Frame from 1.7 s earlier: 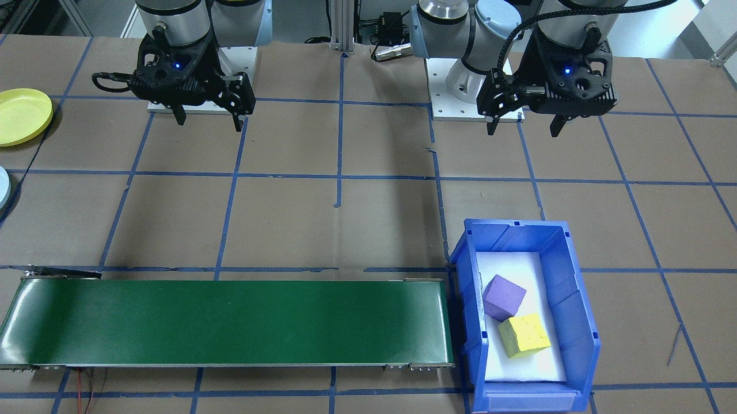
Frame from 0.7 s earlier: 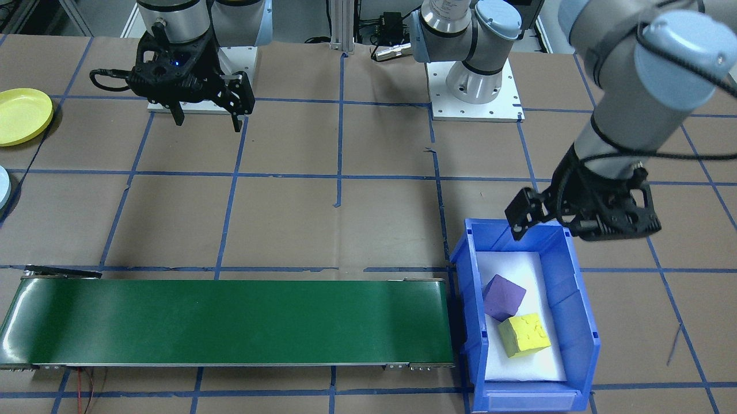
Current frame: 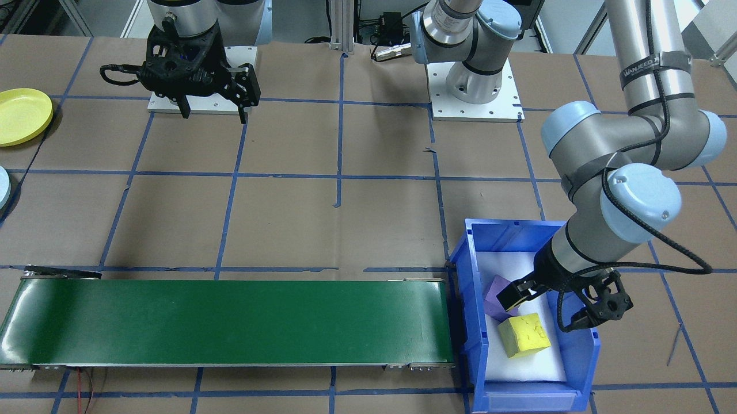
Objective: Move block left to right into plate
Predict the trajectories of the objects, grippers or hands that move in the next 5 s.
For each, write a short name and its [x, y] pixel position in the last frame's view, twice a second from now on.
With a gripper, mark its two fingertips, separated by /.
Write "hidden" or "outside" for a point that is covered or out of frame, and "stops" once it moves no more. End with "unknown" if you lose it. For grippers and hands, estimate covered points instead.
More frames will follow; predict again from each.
purple block: [503, 297] [503, 297] [503, 297] [512, 290] [523, 281] [484, 291] [445, 300] [428, 306] [417, 309] [399, 308] [381, 307]
robot's left gripper: [547, 287]/[507, 306] [533, 288]/[499, 311] [514, 298]/[499, 311] [520, 300]/[508, 310] [544, 281]/[530, 291] [522, 274]/[504, 280] [455, 298]/[433, 298] [452, 310]/[411, 303] [452, 316]/[403, 307] [488, 316]/[433, 312] [547, 327]/[498, 339]
robot's right gripper: [243, 120]/[189, 115] [248, 121]/[195, 117] [239, 127]/[186, 121] [224, 142]/[172, 134] [224, 140]/[172, 132] [226, 141]/[174, 133] [227, 141]/[176, 133] [227, 141]/[176, 134] [225, 144]/[174, 137] [237, 200]/[187, 195] [258, 279]/[208, 274]

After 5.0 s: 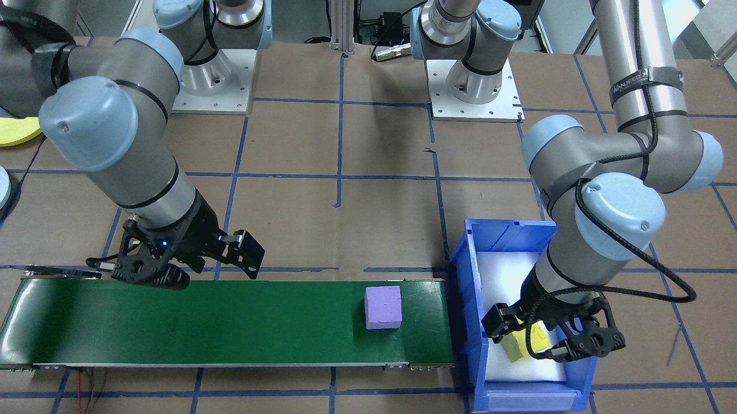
purple block: [382, 307] [365, 307] [347, 307] [328, 307] [309, 307] [290, 308] [272, 308] [253, 311] hidden hidden hidden
yellow block: [524, 336] [525, 337] [528, 334] [535, 322] [525, 311] [479, 305] [434, 301] [425, 312] [414, 316] [402, 315] [388, 315]
robot's left gripper: [545, 326]/[496, 338] [553, 332]/[511, 347] [534, 334]/[515, 341] [549, 329]/[533, 335] [538, 295]/[520, 300] [489, 281]/[469, 283] [445, 294]/[426, 294] [436, 310]/[414, 310] [447, 312]/[400, 311] [457, 298]/[405, 297] [506, 212]/[448, 212]
robot's right gripper: [256, 274]/[206, 268] [281, 318]/[237, 311] [288, 324]/[245, 316] [289, 323]/[246, 315] [289, 311]/[247, 303] [291, 307]/[249, 299] [291, 305]/[252, 297] [274, 307]/[255, 305] [167, 301]/[143, 305] outside outside

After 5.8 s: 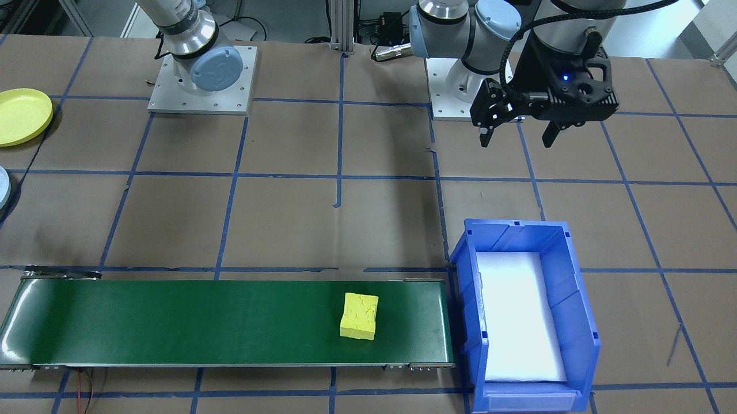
yellow block: [359, 315] [341, 315] [323, 315] [305, 316] [278, 314] [230, 308] [183, 302] [122, 283] [13, 214] hidden hidden
robot's left gripper: [544, 143]/[486, 143] [566, 130]/[508, 129] [576, 126]/[518, 126] stops
robot's right gripper: outside [26, 244]/outside [166, 271]/[123, 263] [255, 282]/[216, 270] [286, 302]/[248, 289] [283, 310]/[262, 303] [246, 313]/[229, 312] [136, 279]/[117, 278] [19, 203]/[1, 202] outside [11, 93]/outside

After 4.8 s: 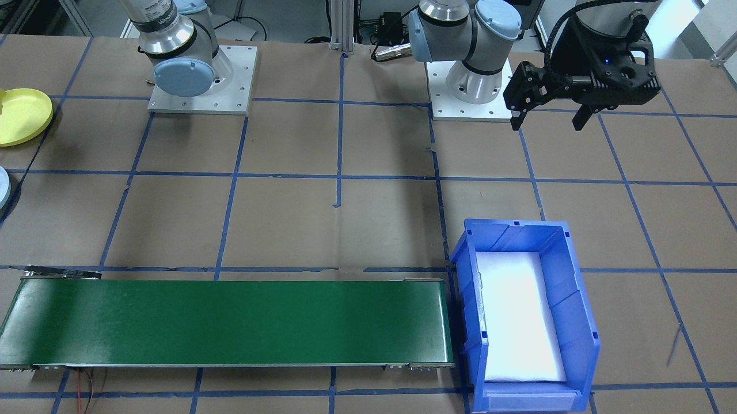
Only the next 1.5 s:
robot's right gripper: [1, 95]/outside [14, 93]/outside outside [57, 184]/[9, 178]

